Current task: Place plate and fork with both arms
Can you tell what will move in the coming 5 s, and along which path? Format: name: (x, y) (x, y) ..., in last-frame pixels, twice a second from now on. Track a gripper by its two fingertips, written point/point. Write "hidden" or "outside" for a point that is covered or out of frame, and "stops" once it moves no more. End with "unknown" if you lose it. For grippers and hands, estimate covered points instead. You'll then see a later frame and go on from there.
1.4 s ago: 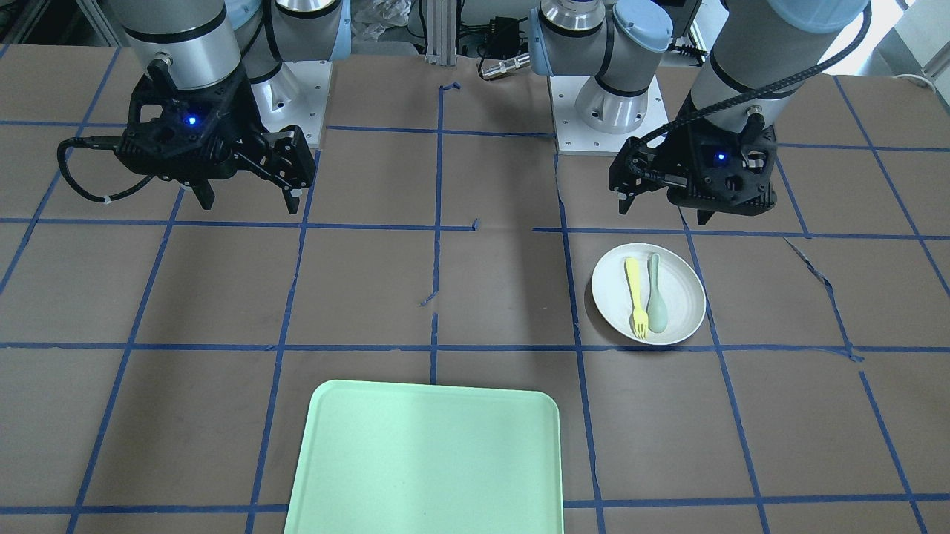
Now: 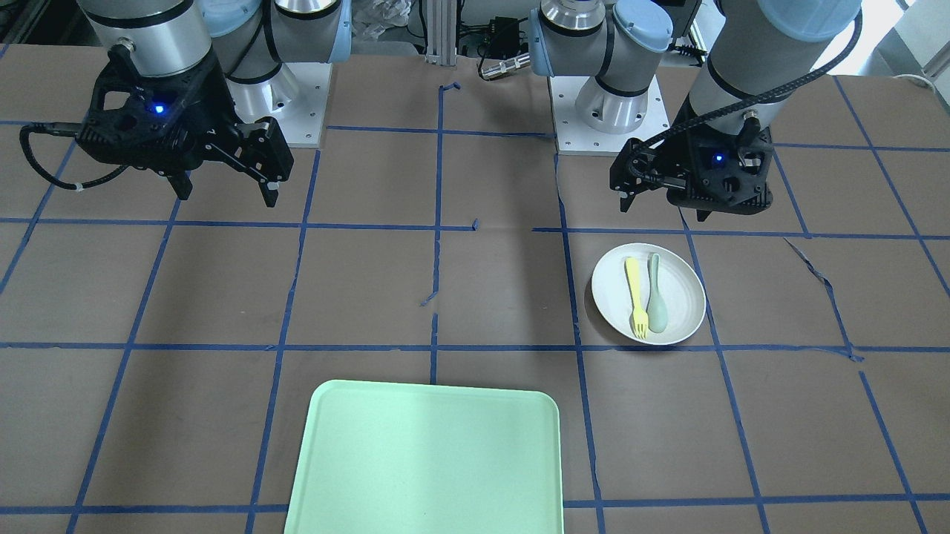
robot's left gripper: (694, 216)/(624, 208) (697, 217)/(628, 210) (702, 217)/(632, 210) (708, 218)/(638, 212) (743, 223)/(676, 223) (792, 237)/(728, 235) (783, 277)/(728, 270) (744, 292)/(707, 284) (717, 301)/(684, 294) (710, 302)/(680, 293) (694, 299)/(691, 298)

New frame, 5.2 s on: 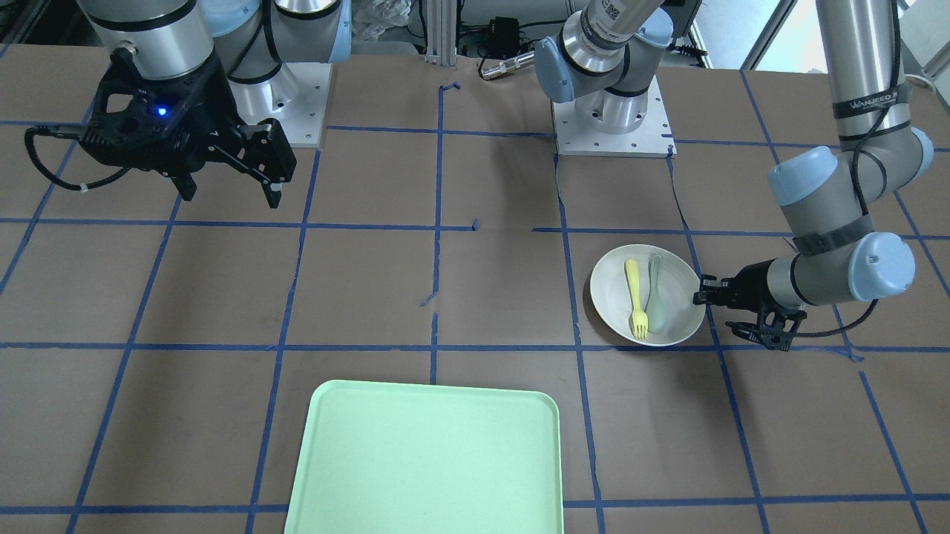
white round plate: (646, 295) (661, 310) (662, 334) (626, 385) (561, 438) (509, 457) (474, 460) (440, 462) (433, 462) stops
yellow plastic fork: (635, 300) (650, 315) (651, 340) (614, 390) (550, 443) (499, 462) (466, 464) (432, 467) (425, 467) stops
pale green spoon: (655, 297) (669, 310) (670, 332) (636, 382) (572, 432) (521, 449) (486, 451) (452, 452) (444, 452) stops
robot's left gripper: (696, 300)/(694, 299) (715, 307)/(713, 307) (722, 330)/(720, 330) (706, 384)/(704, 384) (629, 436)/(627, 436) (542, 456)/(539, 456) (516, 462)/(514, 462) (500, 456)/(497, 456) (507, 443)/(482, 443) (573, 418)/(514, 416) (686, 351)/(622, 354)

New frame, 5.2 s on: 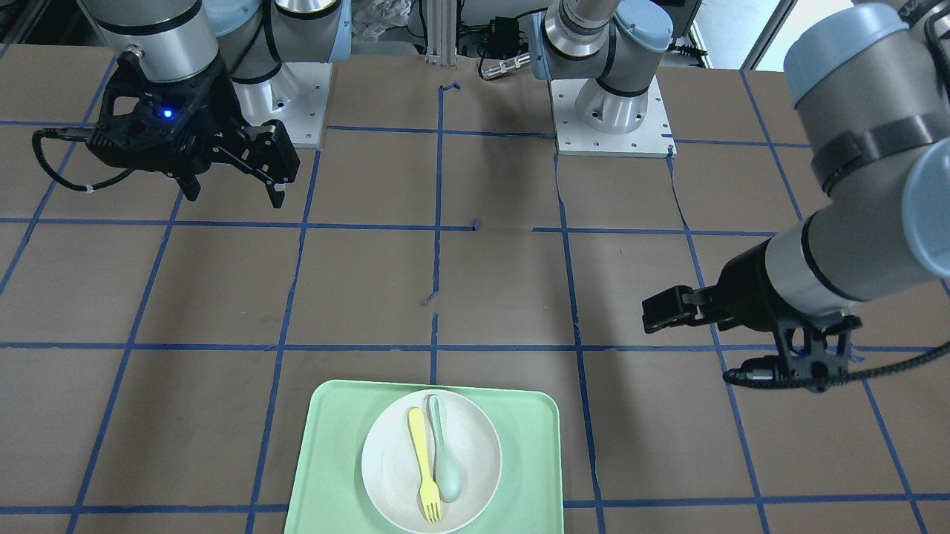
robot's left gripper: (713, 324)/(646, 326) (748, 253)/(678, 253) (741, 225)/(675, 227) (728, 213)/(663, 214) (723, 204)/(657, 205) (706, 204)/(637, 203) (698, 210)/(629, 209) (694, 212)/(626, 210) (690, 219)/(623, 217) stops
robot's right gripper: (277, 202)/(199, 196) (278, 202)/(200, 195) (280, 201)/(202, 194) (282, 202)/(205, 196) (284, 203)/(207, 197) (311, 281)/(239, 277) (388, 396)/(325, 393) (407, 457)/(365, 454) (422, 461)/(388, 460) (430, 455)/(401, 455) (429, 447)/(400, 448)

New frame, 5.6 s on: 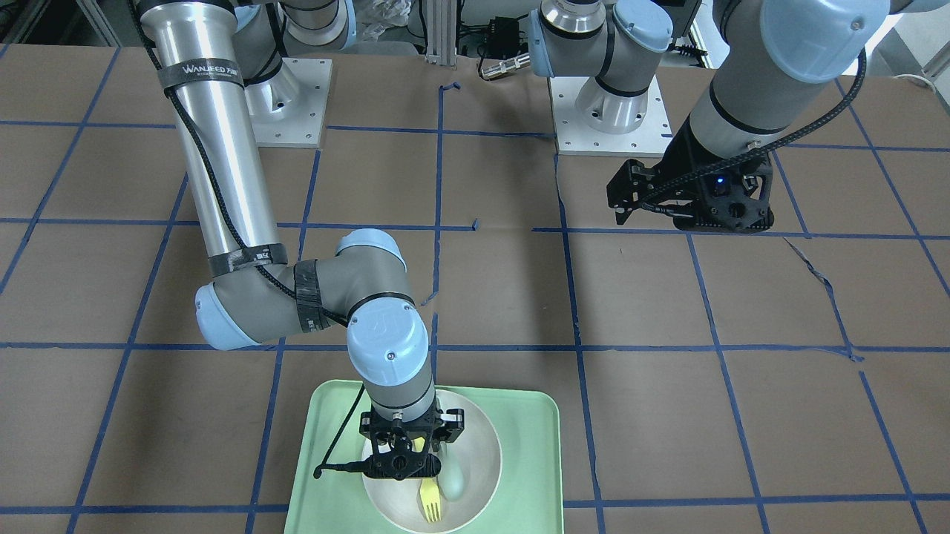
yellow plastic fork: (425, 466) (424, 466) (422, 467) (417, 469) (386, 479) (346, 469) (329, 461) (333, 461) stops
robot's right gripper: (434, 444)/(404, 444) (433, 443)/(409, 443) (432, 442)/(409, 443) (427, 442)/(414, 442) (409, 445)/(395, 445) (349, 444)/(335, 442) (346, 433)/(333, 431) (349, 435)/(334, 433) (358, 424)/(310, 419) (338, 362)/(279, 355) (330, 271)/(257, 262)

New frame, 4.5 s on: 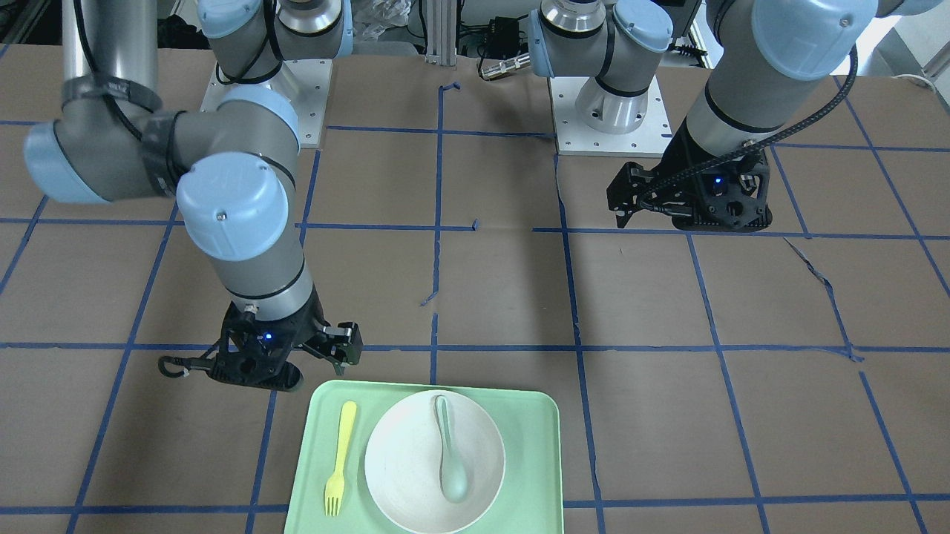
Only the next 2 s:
robot's right gripper: (341, 370)/(283, 363) (330, 278)/(258, 269) (321, 222)/(245, 219) (300, 206)/(223, 202) (269, 208)/(189, 201)

